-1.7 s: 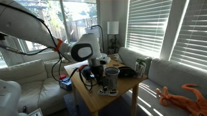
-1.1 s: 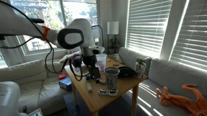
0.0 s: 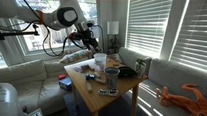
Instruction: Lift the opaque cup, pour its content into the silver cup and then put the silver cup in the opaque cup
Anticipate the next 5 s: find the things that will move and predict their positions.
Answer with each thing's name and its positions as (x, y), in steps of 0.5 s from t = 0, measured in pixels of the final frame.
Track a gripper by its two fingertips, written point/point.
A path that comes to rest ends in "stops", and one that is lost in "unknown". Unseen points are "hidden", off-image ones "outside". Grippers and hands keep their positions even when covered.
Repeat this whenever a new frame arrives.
translucent white plastic cup: (100, 62) (100, 62) (100, 62) (100, 62) (101, 60) (103, 57) (103, 56) (101, 56) (99, 55) (99, 57) (100, 58)
small pink object: (102, 67) (102, 67) (102, 67) (101, 67) (101, 65) (101, 63) (100, 62) hidden hidden hidden hidden
gripper: (97, 51)/(90, 50) (98, 52)/(91, 51) (98, 55)/(91, 53) (97, 57)/(94, 56) (98, 53)/(98, 53) (101, 50)/(100, 50) (100, 49)/(100, 49) (99, 48)/(99, 47) (96, 49)/(95, 48) (95, 49)/(95, 49) (97, 51)/(96, 50)

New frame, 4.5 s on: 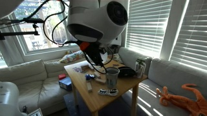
translucent white plastic cup: (99, 57) (100, 59) hidden hidden hidden hidden hidden hidden (101, 59) (101, 56) (101, 51)
gripper: (96, 50)/(95, 49) (97, 51)/(97, 50) (98, 53)/(98, 52) (100, 53)/(99, 53) (98, 54)/(98, 53) (99, 55)/(98, 54) (101, 54)/(101, 53) (103, 55)/(102, 55) (103, 55)/(103, 55) (104, 52)/(104, 52) (103, 42)/(102, 42)

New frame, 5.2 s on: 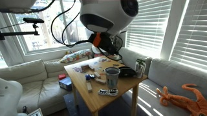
translucent white plastic cup: (101, 49) (100, 50) (101, 54) (100, 59) (100, 60) (100, 61) (100, 61) (100, 61) (100, 61) hidden (100, 61)
gripper: (100, 40)/(100, 40) (97, 43)/(96, 43) (96, 48)/(96, 48) (96, 52)/(95, 52) (96, 54)/(95, 54) (100, 52)/(94, 51) (106, 47)/(96, 45) (113, 54)/(103, 49) (120, 64)/(109, 57) (120, 75)/(108, 66) (119, 77)/(111, 70)

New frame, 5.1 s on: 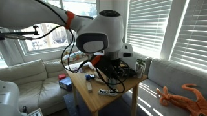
silver cup: (112, 78) (112, 77) (113, 71) (109, 49) (100, 38) (99, 41) (99, 49) (99, 54) (99, 56) (100, 59) (100, 62)
gripper: (118, 78)/(111, 72) (116, 78)/(115, 77) (119, 72)/(119, 71) (113, 45)/(112, 45) (102, 33)/(101, 32) (102, 41)/(101, 40) (103, 47)/(102, 46) (103, 50)/(103, 50) (105, 53)/(105, 52) (106, 54)/(104, 52) (109, 53)/(103, 48)

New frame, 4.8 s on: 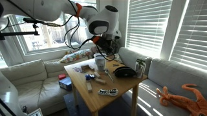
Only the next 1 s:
gripper: (107, 54)/(103, 51) (110, 49)/(102, 43) (110, 42)/(101, 37)

